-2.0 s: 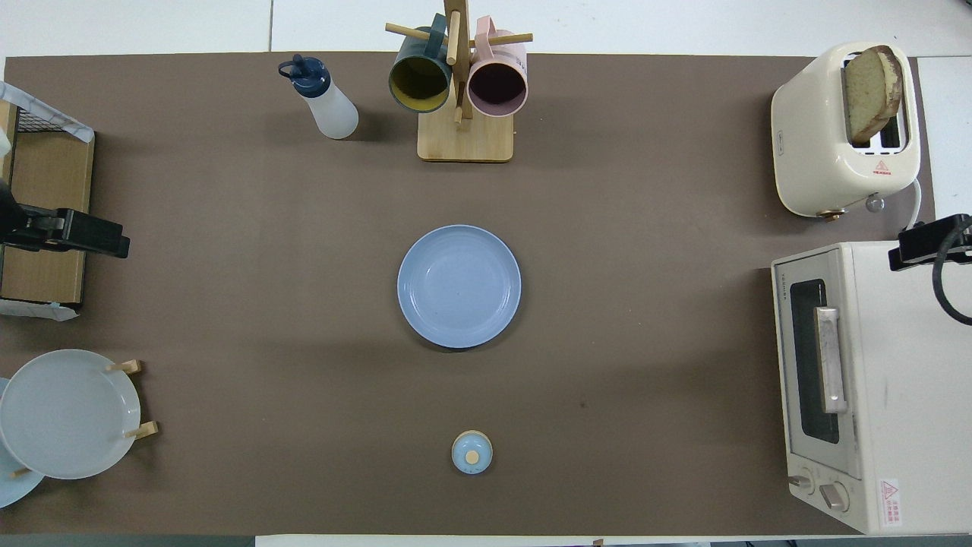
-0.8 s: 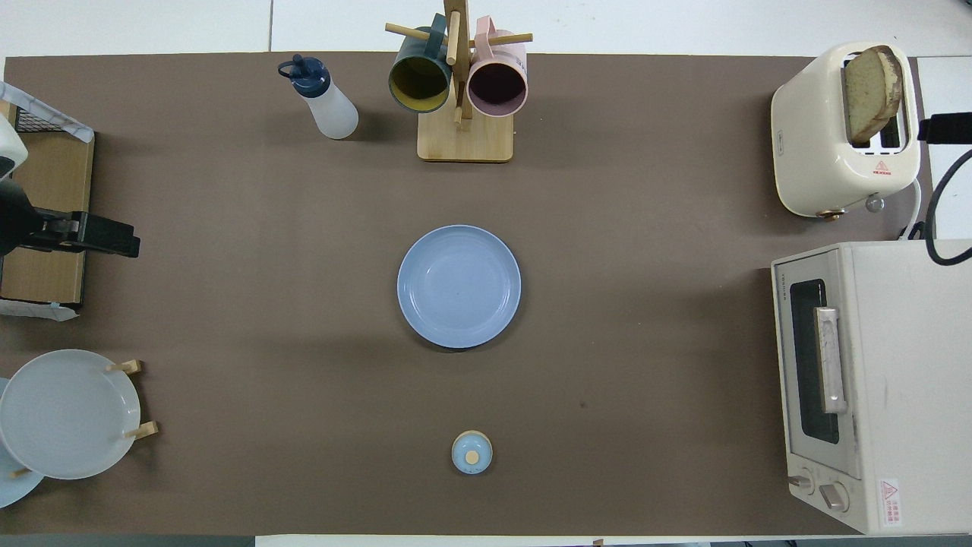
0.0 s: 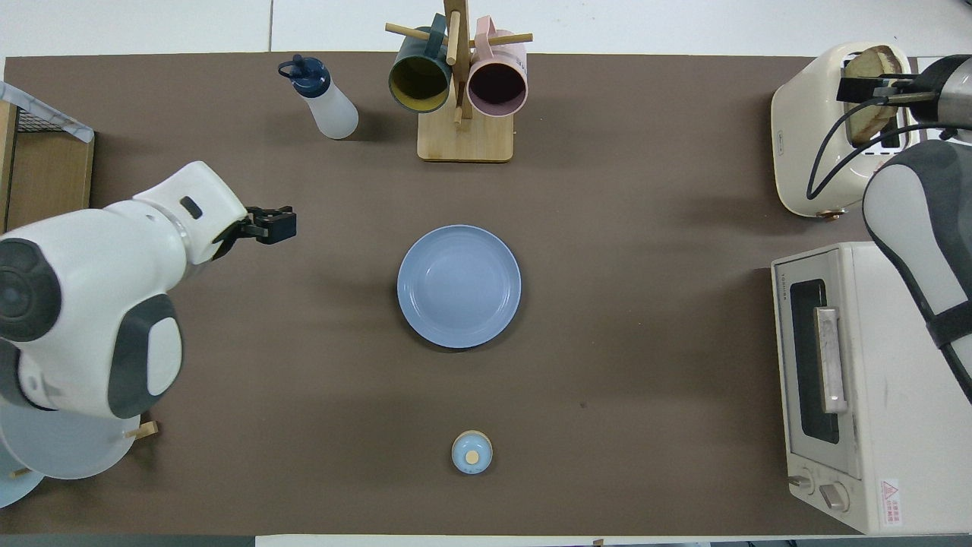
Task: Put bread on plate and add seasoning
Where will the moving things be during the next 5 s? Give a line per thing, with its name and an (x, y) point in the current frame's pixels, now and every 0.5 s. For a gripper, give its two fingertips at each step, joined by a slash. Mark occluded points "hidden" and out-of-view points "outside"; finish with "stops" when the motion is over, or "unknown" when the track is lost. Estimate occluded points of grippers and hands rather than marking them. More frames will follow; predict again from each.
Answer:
slice of bread: (870, 96) (870, 96) (876, 97) (860, 107) (681, 147) (517, 212) (452, 243) (455, 264) (471, 274) (479, 278) (483, 282)
squeeze bottle with blue cap: (322, 100) (322, 100) (322, 100) (322, 100) (322, 100) (322, 98) (322, 97) (322, 88) (320, 82) (293, 63) (248, 61)
robot's left gripper: (287, 209)/(224, 200) (344, 192)/(290, 184) (346, 146)/(293, 148) (353, 112)/(300, 114) (349, 107)/(296, 109) (339, 98)/(285, 100) (342, 97)/(289, 99) (351, 86)/(308, 89) (345, 83)/(315, 85) (319, 64)/(292, 67) (275, 74)/(244, 68)
robot's right gripper: (913, 85)/(842, 86) (902, 87)/(857, 87) (891, 97)/(884, 97) (901, 76)/(895, 77) (695, 129)/(688, 130) (527, 198)/(521, 198) (460, 233)/(455, 233) (460, 260)/(455, 260) (496, 269)/(491, 268) (509, 280)/(493, 277) (547, 268)/(491, 255)

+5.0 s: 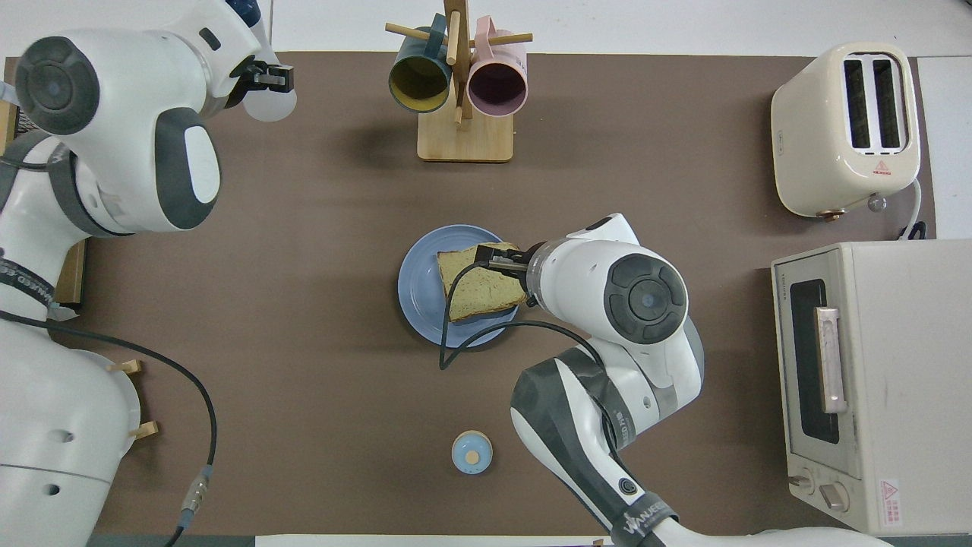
squeeze bottle with blue cap: (252, 56) (206, 111) (224, 195) (314, 254) (329, 292) (336, 307) stops
robot's left gripper: (279, 70)/(248, 65) (231, 140)/(203, 121) (226, 227)/(212, 195) (305, 289)/(299, 254) (315, 330)/(309, 296) (323, 336)/(317, 302) stops
robot's right gripper: (544, 270)/(489, 258) (551, 260)/(493, 246) (693, 231)/(625, 214) (841, 244)/(762, 228) (907, 272)/(825, 261) (912, 252)/(830, 241) (922, 255)/(840, 247) (935, 252)/(853, 244) (939, 252)/(856, 244) (913, 252)/(835, 242) (659, 250)/(586, 239)

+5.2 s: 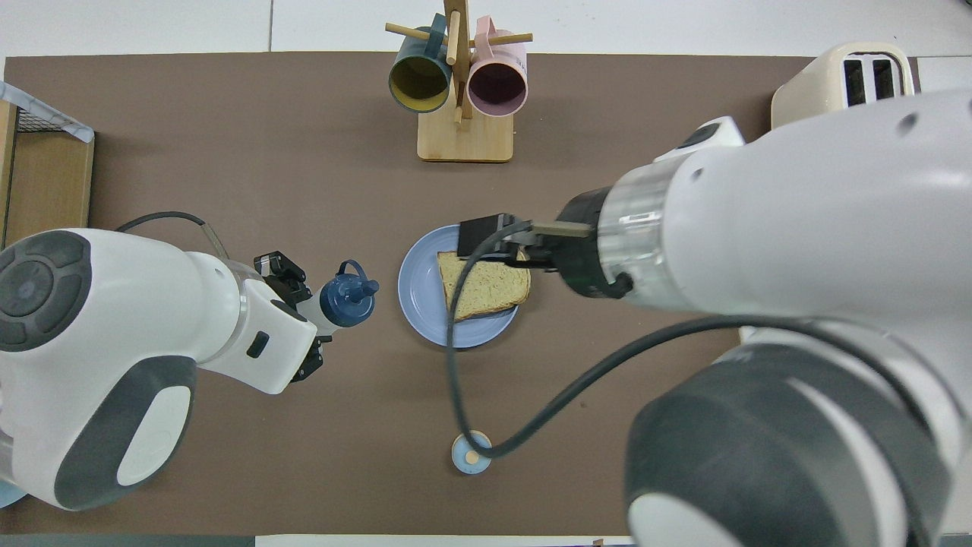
squeeze bottle with blue cap: (336, 307) (336, 307) (336, 307) (336, 306) (336, 301) (334, 295) (354, 283) (397, 270) (388, 257) stops
robot's left gripper: (322, 335)/(315, 302) (322, 335)/(315, 302) (322, 335)/(315, 302) (322, 335)/(315, 302) (325, 334)/(318, 300) (324, 333)/(316, 300) (339, 301)/(328, 270) (373, 280)/(366, 252) (364, 264)/(363, 236) (339, 265)/(343, 236) (357, 264)/(366, 235)
robot's right gripper: (539, 263)/(462, 251) (392, 298)/(342, 293) (385, 294)/(348, 291) (377, 289)/(363, 287) (425, 238)/(417, 235) (584, 216)/(528, 199) (928, 251)/(850, 239) (941, 248)/(856, 242) (932, 260)/(848, 254) (930, 260)/(847, 253) (938, 259)/(855, 254)

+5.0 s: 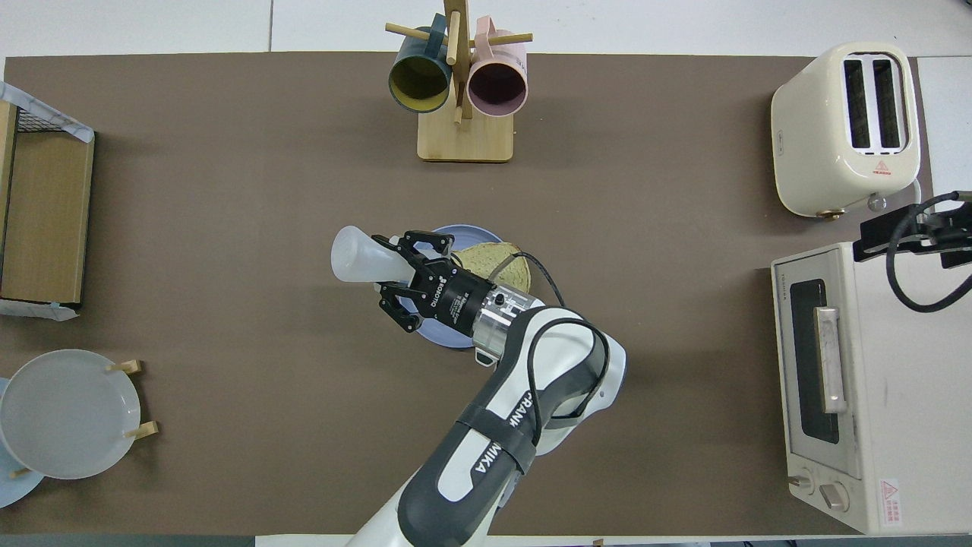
squeeze bottle with blue cap: (389, 263) (398, 265) (386, 259) (402, 272) (380, 251) (408, 266) (367, 246) hidden hidden (299, 101) (299, 90)
robot's left gripper: (361, 265)/(371, 237) (372, 267)/(383, 239) (356, 255)/(366, 227) (385, 280)/(397, 253) (336, 246)/(344, 217) (391, 272)/(402, 245) (339, 251)/(341, 223) (311, 240)/(292, 212) (309, 159)/(277, 145) (328, 115)/(299, 113) (318, 90)/(292, 89)

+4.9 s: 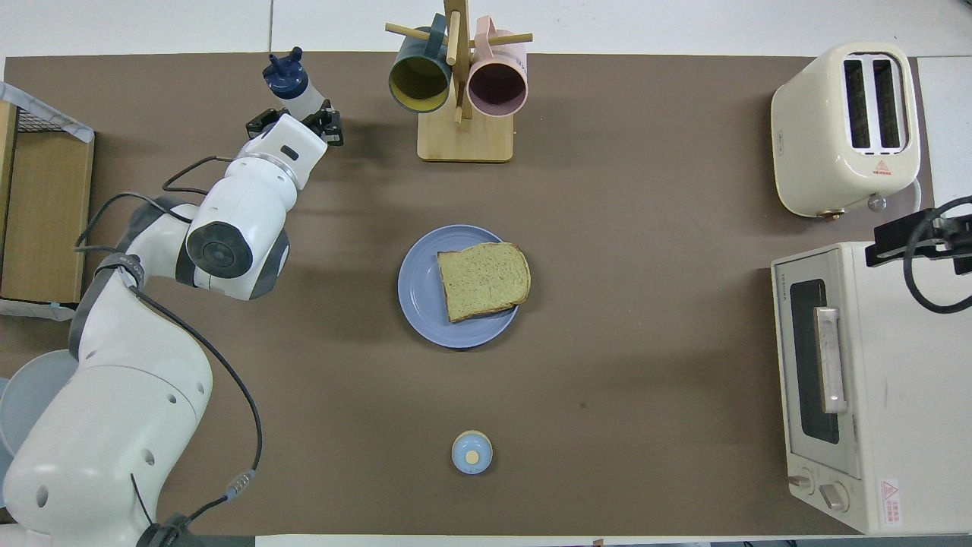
robot's left gripper: (323, 99)/(297, 98) (322, 81)/(295, 79) (321, 75)/(296, 72) (326, 77)/(303, 75) (341, 104)/(291, 98) (330, 117)/(279, 113) (328, 139)/(274, 136) (332, 154)/(269, 152) (279, 132)/(202, 137) (112, 196)/(23, 185) (107, 235)/(21, 223)

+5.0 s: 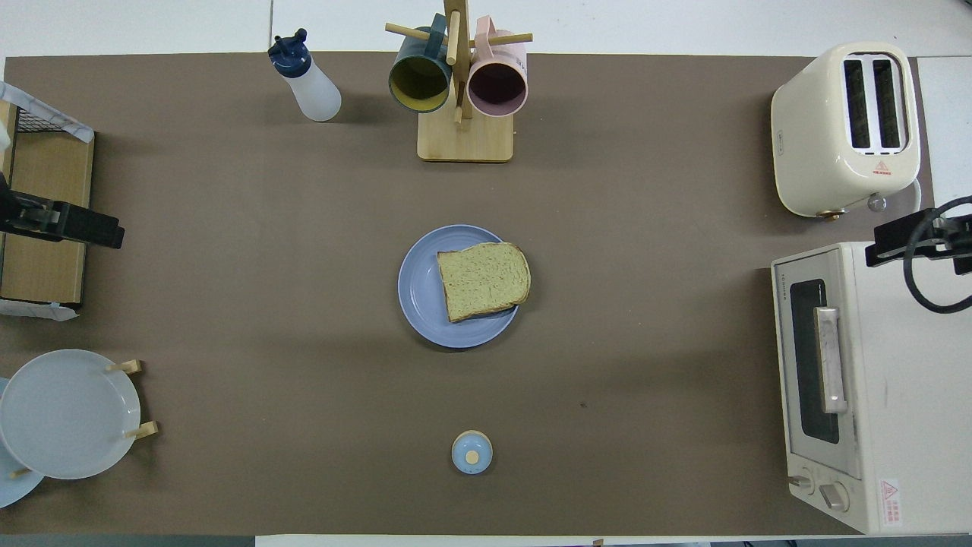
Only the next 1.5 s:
robot's left gripper: (110, 236)/(23, 222) (59, 235)/outside (61, 261)/outside (110, 268)/(29, 262)

